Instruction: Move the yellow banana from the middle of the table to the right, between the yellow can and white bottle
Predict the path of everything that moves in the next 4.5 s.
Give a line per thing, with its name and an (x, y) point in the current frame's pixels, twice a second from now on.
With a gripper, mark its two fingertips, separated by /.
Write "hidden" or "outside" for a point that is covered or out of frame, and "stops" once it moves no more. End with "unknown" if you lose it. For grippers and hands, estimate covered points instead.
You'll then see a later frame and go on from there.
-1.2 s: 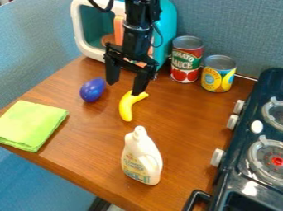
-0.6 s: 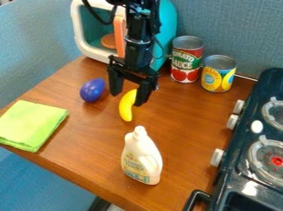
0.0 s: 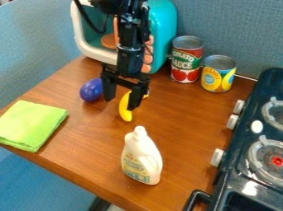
yellow banana: (130, 103) (128, 102) (126, 102) (144, 94) (172, 82) (186, 105) (187, 118) (187, 122) stops
black robot gripper: (108, 101)/(130, 110) (108, 106)/(129, 113) (108, 111)/(125, 115) (126, 105)/(141, 108) (153, 91)/(169, 96) (166, 113)/(183, 120) (167, 126)/(184, 133) (161, 128)/(182, 138) (141, 115)/(171, 126) (90, 94)/(121, 102)

